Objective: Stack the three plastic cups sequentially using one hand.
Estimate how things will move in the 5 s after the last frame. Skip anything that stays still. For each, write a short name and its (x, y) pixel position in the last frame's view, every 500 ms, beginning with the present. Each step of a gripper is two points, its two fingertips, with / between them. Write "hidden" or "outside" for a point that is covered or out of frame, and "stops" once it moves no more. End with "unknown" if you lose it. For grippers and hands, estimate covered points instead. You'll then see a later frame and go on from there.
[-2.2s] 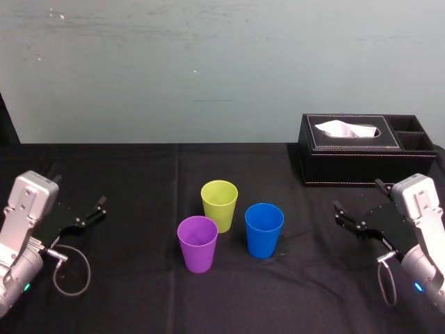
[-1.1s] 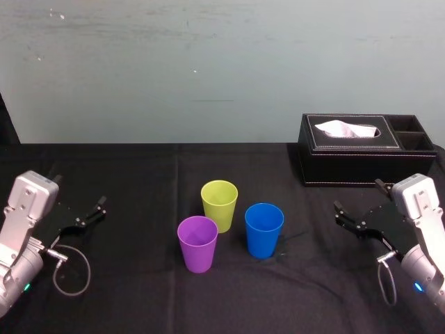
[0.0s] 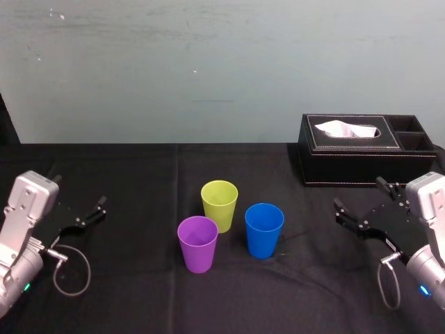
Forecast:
blue plastic cup: (264, 230) (264, 230) (264, 230) (264, 230) (264, 230) (264, 230) (265, 230) (266, 229) (263, 216) (255, 188) (246, 159)
robot's right gripper: (337, 199)/(376, 180) (300, 235)/(335, 216) (268, 255)/(301, 234) (259, 245)/(293, 226) (250, 240)/(284, 221) (247, 235)/(281, 216) (248, 234)/(282, 216) (250, 233)/(279, 217) (252, 231)/(277, 218) (252, 198)/(277, 183) (234, 163)/(259, 148)

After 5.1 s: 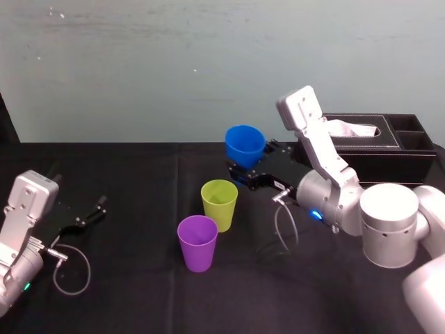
blue plastic cup: (244, 154) (228, 157) (219, 169) (218, 179) (218, 187) (218, 192) (219, 196) (220, 200) stops
robot's right gripper: (229, 160)/(254, 145) (212, 164)/(236, 149) (204, 176)/(228, 161) (203, 183)/(226, 167) (203, 185)/(228, 167) (200, 187)/(232, 165) (209, 172)/(242, 151) (219, 210)/(252, 187) (221, 263)/(252, 235) (204, 265)/(236, 238) (198, 263)/(230, 237)

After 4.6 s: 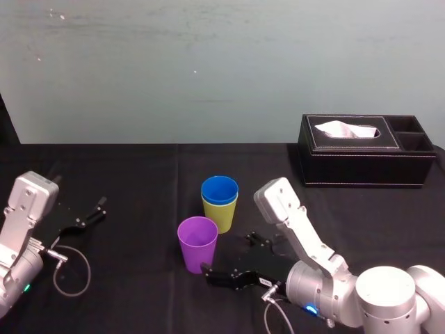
purple plastic cup: (197, 244) (197, 244) (197, 244) (197, 244) (197, 244) (197, 244) (197, 244) (198, 243) (198, 242) (199, 219) (207, 196)
robot's right gripper: (202, 264)/(234, 238) (196, 262)/(228, 237) (187, 261)/(219, 235) (182, 258)/(214, 233) (179, 257)/(211, 233) (177, 256)/(209, 232) (177, 253)/(209, 230) (178, 252)/(206, 231) (181, 250)/(204, 233) (181, 233)/(204, 215) (188, 187)/(212, 170)

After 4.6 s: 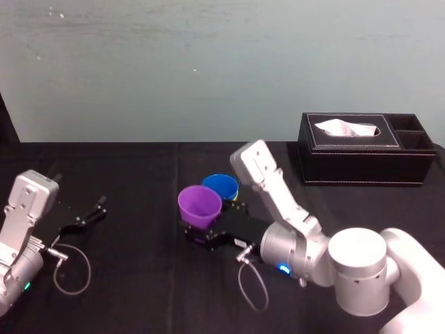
purple plastic cup: (200, 214) (209, 192) (218, 170) (221, 165) (220, 171) (220, 174) (220, 196) stops
robot's right gripper: (181, 225)/(205, 206) (190, 180)/(215, 163) (204, 166)/(228, 151) (204, 170)/(227, 157) (203, 177)/(226, 163) (203, 179)/(226, 165) (198, 182)/(231, 163) (226, 152)/(264, 137) (279, 179)/(321, 175) (280, 190)/(322, 185) (280, 188)/(322, 184)

